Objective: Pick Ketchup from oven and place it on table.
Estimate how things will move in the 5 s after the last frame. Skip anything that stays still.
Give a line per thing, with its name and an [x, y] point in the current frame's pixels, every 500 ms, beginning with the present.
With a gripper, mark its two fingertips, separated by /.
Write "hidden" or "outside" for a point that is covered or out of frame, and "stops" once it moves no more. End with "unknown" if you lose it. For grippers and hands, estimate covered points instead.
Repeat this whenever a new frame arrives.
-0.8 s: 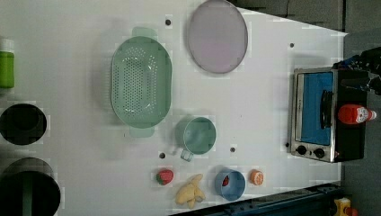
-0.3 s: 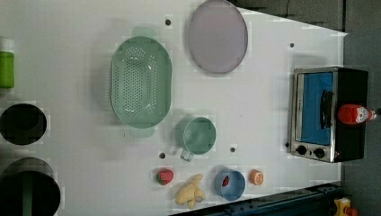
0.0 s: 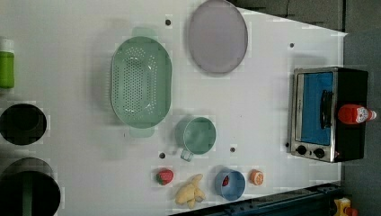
red ketchup bottle: [355, 114] [355, 114] [358, 115] [360, 116] [367, 118] [368, 66] [308, 72] [279, 88] [262, 102] [254, 105] [254, 104]
robot gripper: outside outside outside outside [362, 106]/[363, 129] [353, 63]/[362, 77] [290, 77]/[302, 84] [261, 94]/[274, 99] [250, 104]/[264, 117] [273, 91]/[285, 113] [332, 66]/[340, 95]

